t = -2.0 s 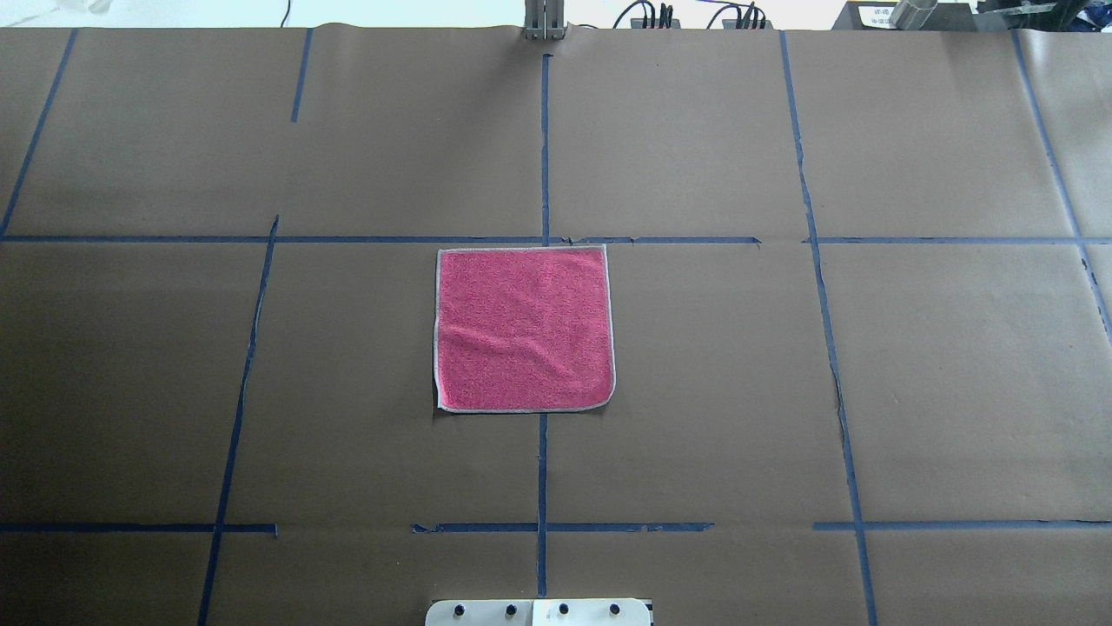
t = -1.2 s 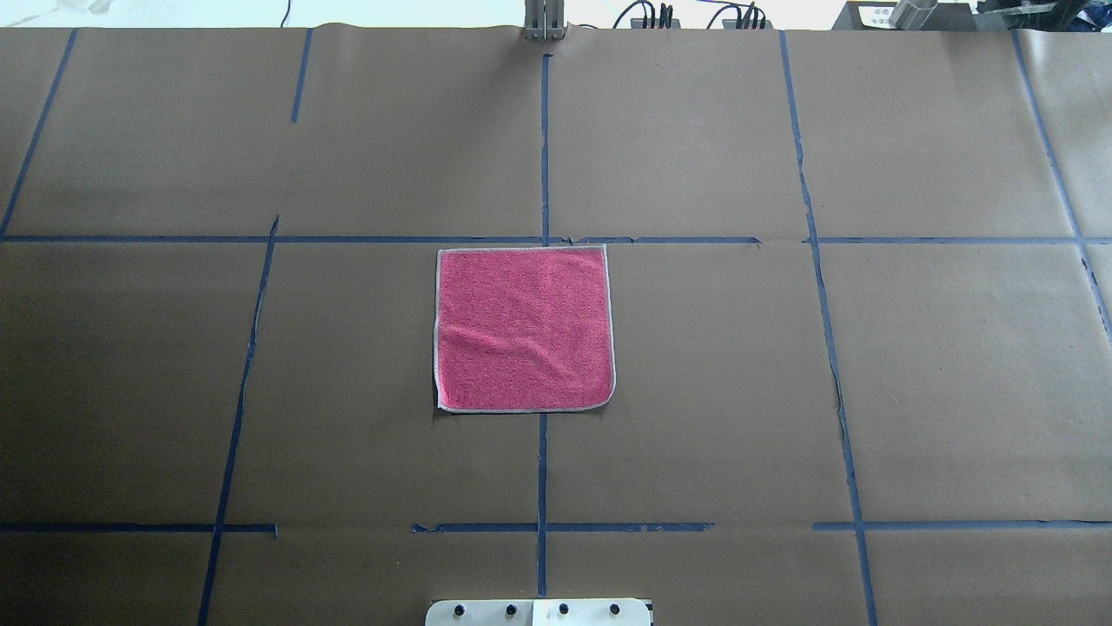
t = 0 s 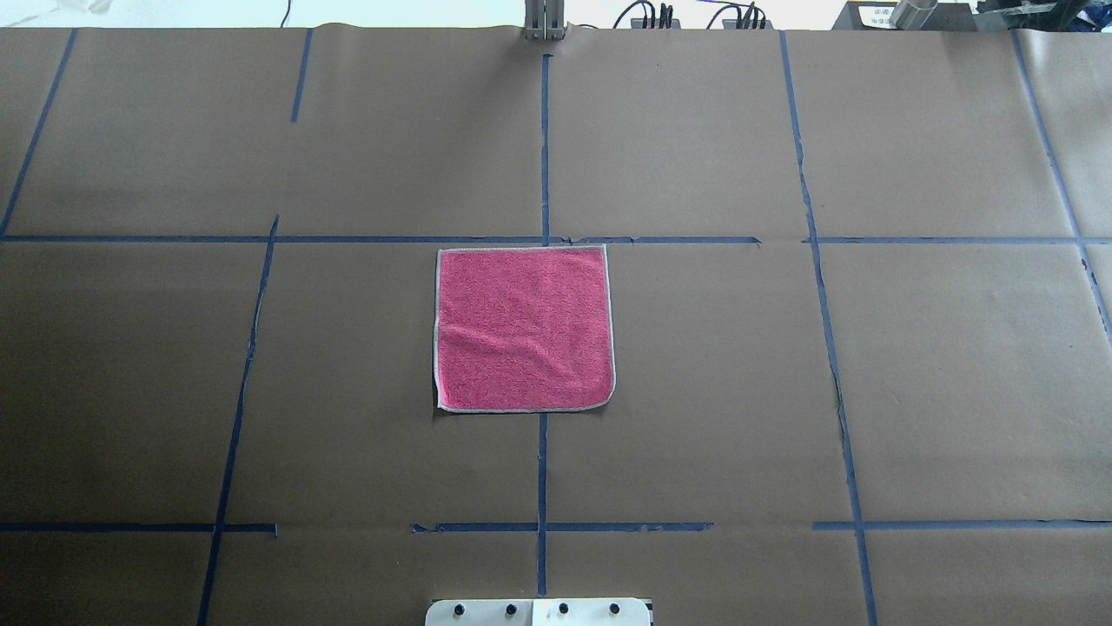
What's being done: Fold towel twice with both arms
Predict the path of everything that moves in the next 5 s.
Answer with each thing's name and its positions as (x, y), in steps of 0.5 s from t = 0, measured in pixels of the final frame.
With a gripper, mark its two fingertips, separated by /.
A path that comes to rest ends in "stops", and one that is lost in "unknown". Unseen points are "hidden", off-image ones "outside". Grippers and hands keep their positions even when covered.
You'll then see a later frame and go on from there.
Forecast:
robot's left gripper: outside/(18, 233) (175, 265)/(248, 253) (327, 353)/(398, 335) (402, 391)/(457, 370) (421, 401)/(466, 383) (428, 401)/(457, 390) (442, 397)/(443, 397) stops
robot's right gripper: outside outside (1000, 188)/(1062, 195) (902, 193)/(964, 211) (854, 196)/(917, 217) (842, 198)/(905, 220) (811, 213)/(874, 236) (721, 261)/(784, 285) (634, 335)/(696, 356) (593, 368)/(653, 389) (593, 383)/(641, 399)

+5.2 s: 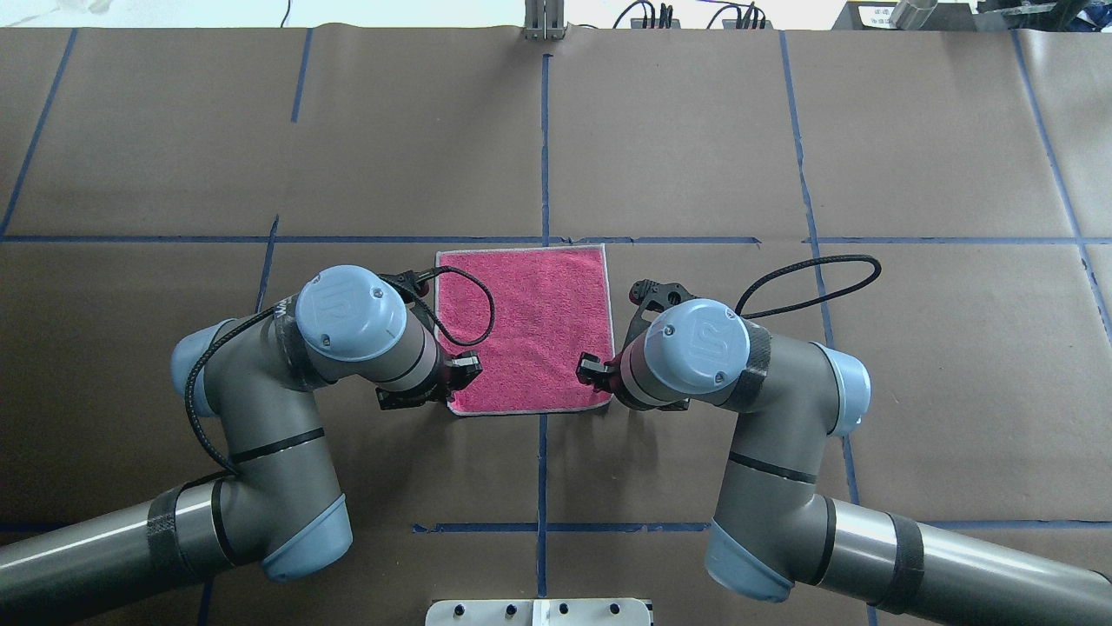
pink and gray towel: (525, 329) (525, 329) (525, 329) (525, 325) (525, 307) (524, 295) (523, 289) (523, 283) stops
robot's left gripper: (447, 397)/(448, 396) (447, 396)/(448, 396) (447, 396)/(448, 396) (446, 388)/(446, 388) (442, 348)/(442, 348) (442, 318)/(443, 318) (440, 292)/(441, 292) (441, 261)/(442, 260) (420, 239)/(457, 219) (405, 259)/(460, 229) (421, 308)/(466, 278)
robot's right gripper: (599, 386)/(632, 398) (603, 390)/(623, 396) (604, 393)/(616, 397) (609, 388)/(610, 388) (618, 354)/(618, 354) (612, 310)/(613, 310) (602, 272)/(603, 272) (597, 242)/(598, 242) (591, 201)/(622, 218) (605, 156)/(658, 188) (650, 132)/(707, 161)

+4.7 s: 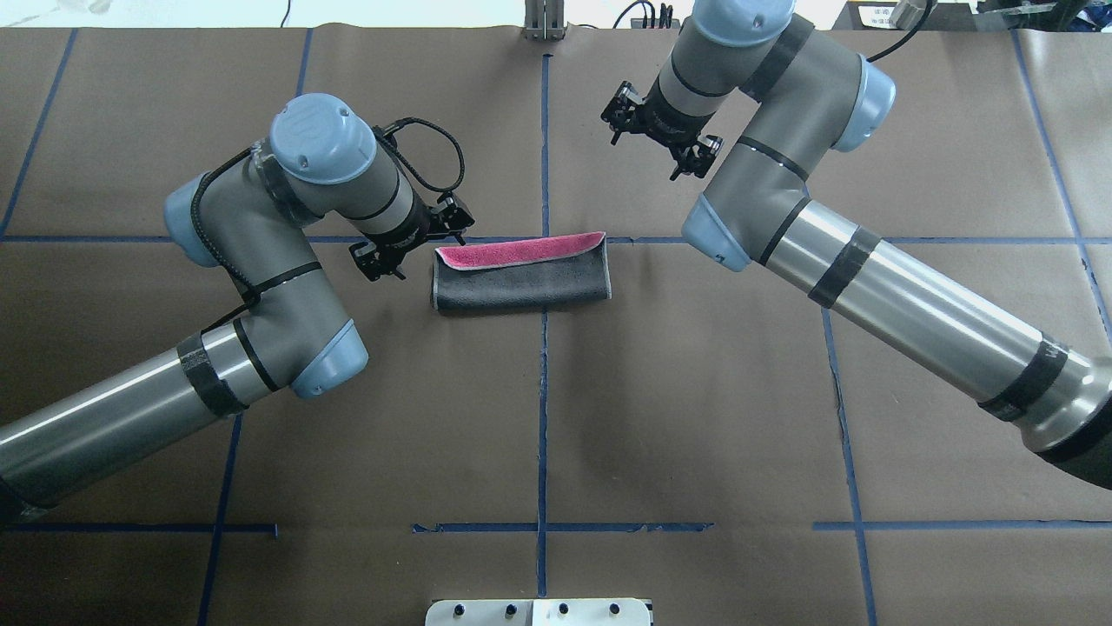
pink and gray towel: (523, 277) (523, 277) (523, 277) (523, 277) (524, 277) (528, 275) (543, 267) (559, 259) (571, 261) (584, 261) (589, 260)
robot's left gripper: (405, 273)/(459, 242) (431, 320)/(469, 294) (433, 323)/(465, 301) (428, 310)/(453, 292) (430, 309)/(448, 296) (447, 300)/(448, 299) (461, 266)/(463, 265) (504, 239)/(505, 237) (581, 243)/(582, 242) (623, 255)/(632, 249) (616, 255)/(661, 223)
robot's right gripper: (617, 144)/(671, 176) (667, 129)/(727, 156) (704, 129)/(766, 153) (727, 135)/(790, 158) (734, 136)/(797, 159) (740, 136)/(803, 160) (775, 136)/(840, 158) (829, 141)/(894, 162) (863, 158)/(928, 178) (911, 186)/(978, 201) (944, 202)/(1011, 214)

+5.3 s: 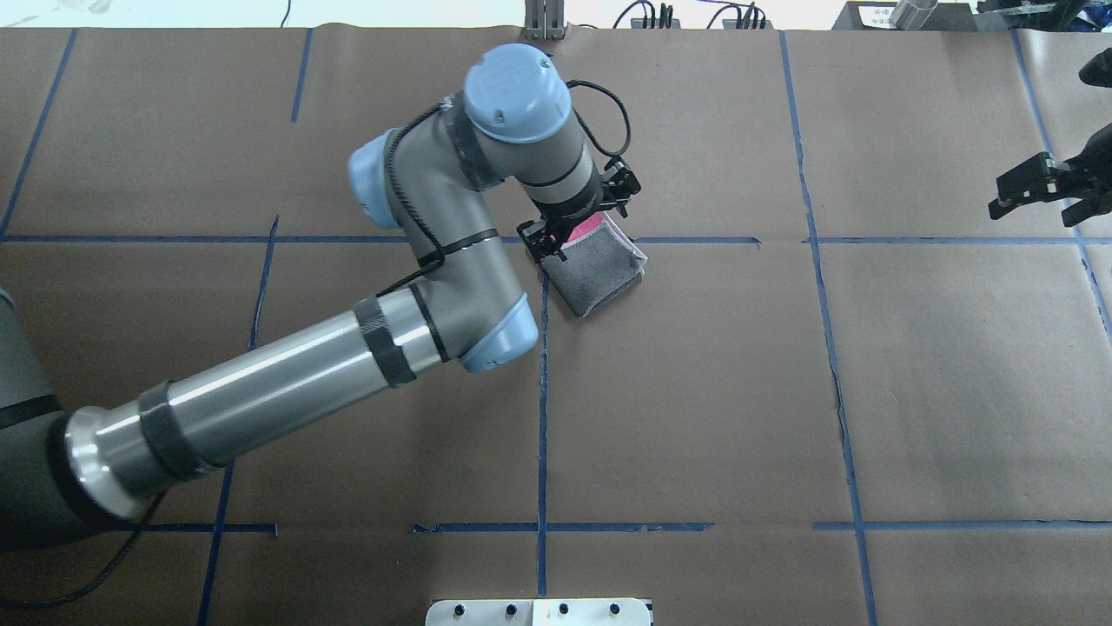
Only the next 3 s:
robot's left gripper: (553, 255)/(609, 217) (344, 250)/(412, 222) (50, 242)/(126, 228) outside outside outside outside
robot's right gripper: (997, 214)/(1065, 221) (1107, 242)/outside outside outside outside outside outside

